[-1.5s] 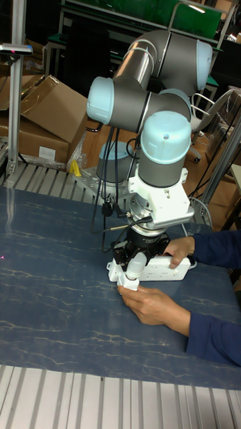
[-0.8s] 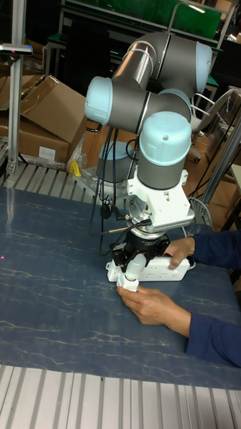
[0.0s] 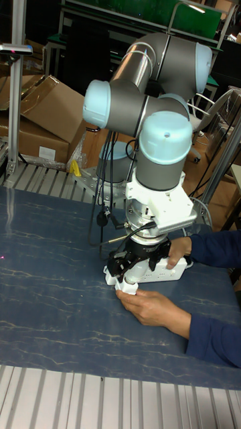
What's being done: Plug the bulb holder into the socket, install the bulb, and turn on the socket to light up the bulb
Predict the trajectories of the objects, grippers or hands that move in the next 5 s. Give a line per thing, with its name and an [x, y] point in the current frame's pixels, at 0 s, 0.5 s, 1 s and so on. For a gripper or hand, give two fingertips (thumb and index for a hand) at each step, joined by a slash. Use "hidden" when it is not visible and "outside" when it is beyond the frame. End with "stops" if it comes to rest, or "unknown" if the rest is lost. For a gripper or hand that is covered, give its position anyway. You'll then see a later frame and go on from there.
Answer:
white bulb holder: [127, 287] [126, 288] [126, 289] [126, 290] [126, 290] stops
black two-finger gripper: [120, 282]/[153, 270] [122, 285]/[153, 272] [124, 287]/[154, 273] [130, 285]/[154, 267] [138, 282]/[155, 260] [143, 282]/[152, 258] [146, 285]/[148, 260] [148, 287]/[145, 261] [145, 288]/[141, 262] [141, 289]/[138, 263] [139, 291]/[136, 265]
human hand on the left: [137, 292]/[117, 292] [137, 292]/[117, 293] [136, 293]/[117, 295] [136, 293]/[117, 295] [137, 294]/[117, 296] [137, 294]/[117, 297] [137, 294]/[117, 297] [137, 294]/[118, 297] stops
human hand on the right: [169, 268]/[145, 256] [168, 266]/[142, 256] [166, 265]/[139, 256] [166, 265]/[137, 256] [165, 264]/[135, 257] [165, 264]/[135, 257] [165, 264]/[135, 257] [165, 264]/[135, 257] [165, 265]/[136, 257] stops

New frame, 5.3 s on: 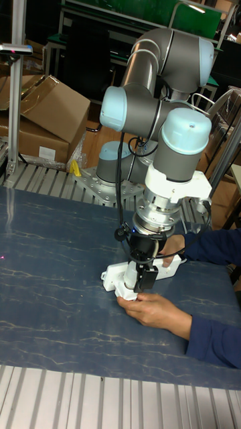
black two-finger gripper: [138, 292]/[135, 266] [137, 291]/[135, 269] [136, 290]/[135, 271] [135, 291]/[135, 273] [134, 292]/[136, 274] [132, 291]/[137, 274] [131, 291]/[139, 274] [128, 289]/[141, 274] [127, 288]/[142, 274] [125, 284]/[142, 272] [123, 279]/[143, 270]
human hand on the left: [138, 296]/[118, 299] [138, 296]/[118, 299] [138, 297]/[118, 299] [138, 297]/[118, 299] [138, 298]/[118, 300] [138, 298]/[118, 300] [138, 297]/[119, 299] [137, 297]/[118, 298] [137, 296]/[118, 298] [137, 294]/[118, 296] [137, 291]/[118, 293]

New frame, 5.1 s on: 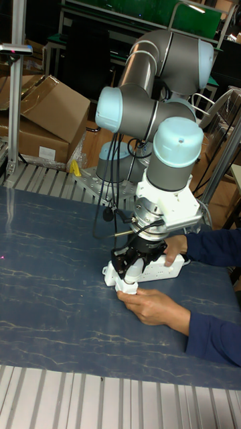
black two-finger gripper: [123, 279]/[143, 270] [122, 280]/[147, 270] [122, 282]/[151, 270] [122, 283]/[153, 269] [123, 282]/[154, 267] [123, 285]/[153, 268] [123, 294]/[149, 272] [123, 303]/[146, 277] [124, 308]/[144, 279] [126, 306]/[143, 276] [129, 304]/[143, 274]

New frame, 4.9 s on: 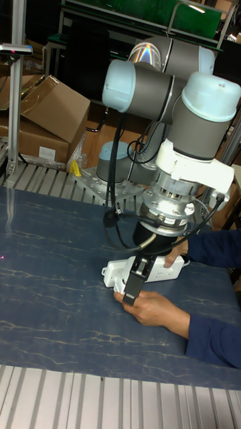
white light bulb: [133, 271] [133, 271] [133, 271] [133, 271] [133, 273] [133, 275] [133, 275] [133, 275] stops
white bulb holder: [125, 288] [125, 288] [125, 288] [125, 288] [124, 290] [125, 292] [125, 293] stops
white power strip: [144, 271] [144, 271] [144, 271] [144, 272] [145, 274] [146, 276] [147, 277] stops
black two-finger gripper: [128, 304]/[143, 275] [133, 301]/[145, 271] [138, 297]/[147, 268] [142, 293]/[148, 264] [141, 284]/[148, 258] [140, 282]/[146, 257] [137, 287]/[143, 262] [135, 288]/[141, 265] [134, 290]/[140, 267] [132, 291]/[139, 270] [132, 291]/[138, 271]
human hand on the left: [136, 294]/[115, 294] [135, 294]/[115, 294] [135, 294]/[115, 294] [135, 295]/[114, 295] [135, 296]/[114, 297] [135, 297]/[113, 299] [136, 297]/[114, 299] stops
human hand on the right: [167, 267]/[139, 257] [167, 267]/[139, 257] [167, 267]/[139, 257] [167, 267]/[139, 257] [169, 270]/[140, 259] [170, 273]/[142, 261] [171, 274]/[143, 262] stops

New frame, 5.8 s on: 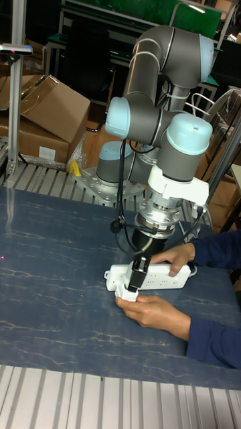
white light bulb: [136, 275] [137, 275] [137, 273] [138, 272] [138, 270] [137, 269] stops
white bulb holder: [127, 293] [127, 293] [127, 290] [127, 288] [127, 286] [127, 283] [127, 282] [127, 282] [128, 283] [127, 284] [127, 285]
white power strip: [148, 277] [148, 277] [148, 275] [147, 273] [147, 271] [148, 269] [148, 268] [148, 268] [147, 268] stops
black two-finger gripper: [132, 291]/[138, 273] [130, 291]/[139, 273] [129, 288]/[141, 272] [127, 286]/[142, 271] [126, 282]/[144, 270] [125, 280]/[144, 269] [123, 277]/[143, 270] [123, 276]/[147, 269] [124, 276]/[151, 267] [127, 277]/[151, 264] [130, 277]/[150, 260]
human hand on the left: [137, 298]/[116, 299] [137, 297]/[117, 298] [137, 295]/[117, 296] [137, 293]/[118, 294] [137, 290]/[118, 292] [137, 288]/[118, 290] [137, 287]/[118, 289] [138, 287]/[119, 289] [138, 287]/[119, 290] [138, 288]/[119, 291] [138, 289]/[118, 292]
human hand on the right: [172, 275]/[145, 262] [172, 274]/[145, 262] [171, 273]/[145, 261] [170, 272]/[145, 259] [170, 270]/[146, 257] [170, 269]/[146, 256] [170, 268]/[147, 255] [169, 267]/[146, 255] [168, 268]/[146, 256] [168, 267]/[144, 255] [167, 267]/[143, 255]

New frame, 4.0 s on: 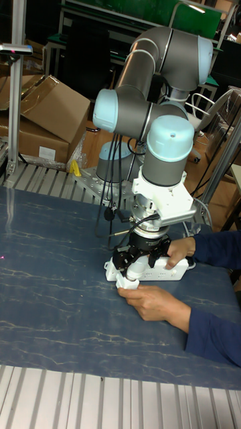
white bulb holder: [128, 283] [127, 284] [127, 285] [127, 286] [129, 287] stops
black two-finger gripper: [124, 276]/[151, 267] [127, 277]/[151, 264] [130, 277]/[150, 260] [135, 278]/[150, 258] [145, 281]/[150, 257] [148, 282]/[148, 258] [147, 283]/[144, 259] [146, 283]/[140, 260] [143, 283]/[138, 263] [141, 282]/[138, 266] [138, 281]/[140, 265]
human hand on the left: [138, 287]/[119, 290] [138, 288]/[119, 291] [138, 289]/[118, 292] [138, 289]/[118, 293] [139, 290]/[120, 293] [140, 291]/[121, 294] stops

